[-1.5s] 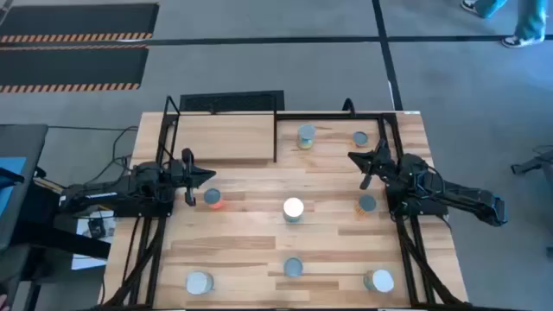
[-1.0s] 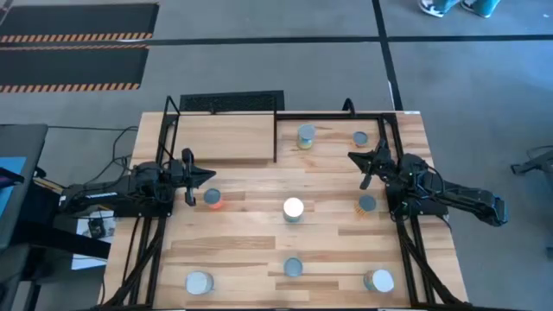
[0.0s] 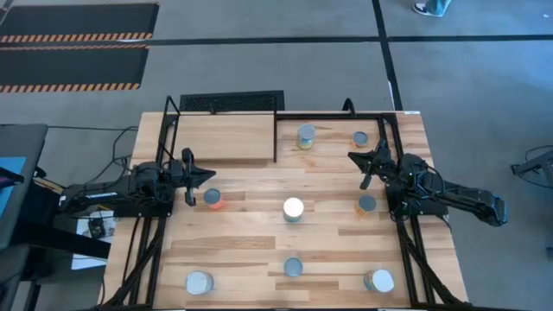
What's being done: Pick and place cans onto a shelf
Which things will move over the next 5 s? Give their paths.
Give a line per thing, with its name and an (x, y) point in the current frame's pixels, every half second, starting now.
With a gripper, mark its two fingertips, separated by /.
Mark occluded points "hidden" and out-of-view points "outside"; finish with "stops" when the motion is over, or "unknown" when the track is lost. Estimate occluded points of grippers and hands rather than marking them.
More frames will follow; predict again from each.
small red-labeled can: (214, 200) (214, 200) (214, 200) (214, 200) (214, 200) (214, 200) (215, 199) (226, 172) (220, 142) (207, 130) (199, 124)
robot's left gripper: (216, 173)/(216, 173) (216, 176)/(216, 176) (218, 188)/(218, 188) (228, 189)/(228, 189) (229, 195)/(229, 195) (215, 201)/(216, 204) (215, 198)/(217, 204) (230, 181)/(230, 181) (223, 138)/(224, 138) (207, 131)/(208, 131) (205, 120)/(205, 120)

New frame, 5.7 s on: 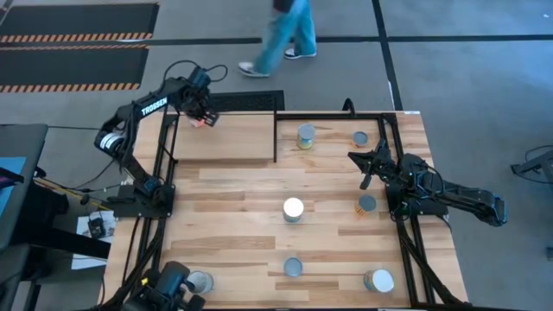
robot's left gripper: (201, 116)/(201, 116) (204, 115)/(205, 116) (202, 116)/(204, 117) (201, 113)/(203, 115) (223, 113)/(223, 113) (242, 156)/(242, 156) (238, 166)/(238, 166) (238, 168)/(238, 168) (237, 164)/(237, 164) stops
robot's right gripper: (348, 155)/(349, 153) (348, 155)/(349, 153) (348, 155)/(349, 153) (348, 155)/(349, 153) (348, 155)/(349, 153) (348, 155)/(349, 153) (348, 155)/(349, 153) (349, 153)/(350, 151) (349, 146)/(349, 146) (324, 146)/(324, 146) (311, 141)/(311, 141)

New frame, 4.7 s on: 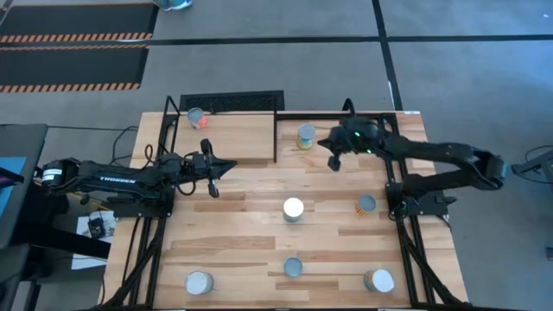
yellow-green labeled can: (305, 136) (305, 136) (305, 136) (306, 138) (307, 140) (290, 167) (275, 178) (261, 183) (248, 187) stops
robot's left gripper: (237, 163)/(237, 163) (238, 163)/(238, 163) (238, 163)/(238, 163) (238, 164)/(238, 164) (238, 164)/(238, 164) (238, 164)/(238, 164) (238, 164)/(238, 164) (238, 164)/(238, 164) (238, 164)/(238, 164) (240, 175)/(240, 175) (248, 177)/(248, 177)
robot's right gripper: (317, 143)/(317, 143) (309, 139)/(309, 136) (310, 139)/(310, 131) (308, 139)/(309, 133) (309, 142)/(309, 141) (299, 168)/(299, 168) (262, 194)/(262, 194) (249, 193)/(249, 193) (250, 193)/(248, 187) (275, 176)/(275, 175) (290, 161)/(290, 160)

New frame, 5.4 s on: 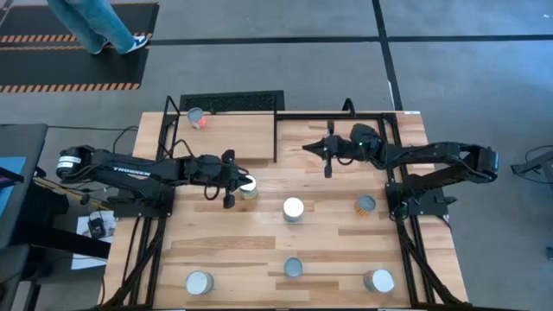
yellow-green labeled can: (248, 187) (248, 187) (248, 187) (247, 187) (246, 187) (232, 150) (220, 123) (218, 117) (219, 115) stops
robot's left gripper: (252, 181)/(252, 181) (250, 180)/(250, 180) (248, 189)/(248, 193) (253, 188)/(253, 194) (247, 187)/(247, 187) (230, 149)/(230, 149) (216, 123)/(216, 123) (218, 117)/(218, 117) (218, 112)/(219, 113) (218, 109)/(219, 111) (244, 136)/(244, 136)
robot's right gripper: (303, 148)/(303, 148) (317, 145)/(317, 144) (319, 144)/(319, 143) (318, 144)/(319, 143) (319, 143)/(319, 143) (319, 143)/(319, 143) (319, 143)/(319, 143) (319, 143)/(319, 143) (319, 143)/(319, 143) (319, 143)/(319, 143) (307, 156)/(307, 156)

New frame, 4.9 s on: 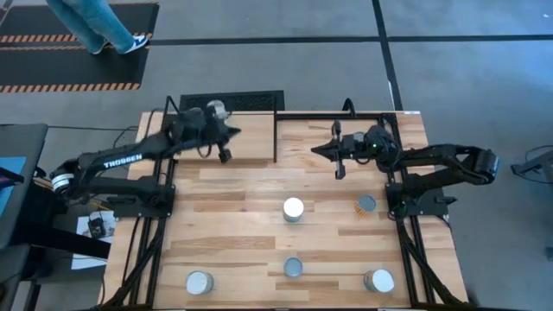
blue-labeled can: (293, 210) (293, 210) (292, 210) (286, 209) (281, 209) (260, 196) (248, 187) stops
robot's left gripper: (240, 130)/(240, 130) (248, 156)/(248, 156) (247, 158)/(247, 158) (247, 159)/(247, 159) (246, 157)/(246, 157) (246, 156)/(246, 156) (245, 155)/(245, 155) (245, 156)/(245, 156) (248, 169)/(248, 169) (248, 185)/(249, 188) (253, 186)/(254, 192)
robot's right gripper: (312, 150)/(312, 150) (300, 189)/(300, 187) (306, 215)/(303, 205) (300, 217)/(297, 210) (284, 214)/(283, 213) (254, 200)/(254, 200) (247, 192)/(246, 190) (259, 186)/(258, 182) (278, 177)/(278, 176) (297, 161)/(297, 161) (297, 162)/(297, 161)

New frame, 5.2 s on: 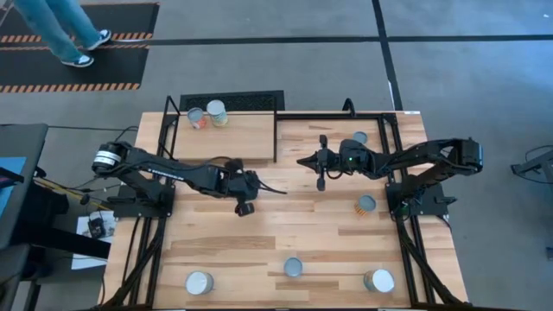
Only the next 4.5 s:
blue-labeled can: (248, 187) (245, 160) (242, 133) (241, 116) stops
robot's left gripper: (250, 184)/(252, 190) (247, 176)/(247, 176) (239, 133)/(239, 133) (242, 117)/(242, 117) (239, 115)/(239, 115) (239, 115)/(239, 115) (240, 114)/(240, 114) (240, 115)/(240, 115) (239, 111)/(239, 112) (240, 109)/(240, 111)

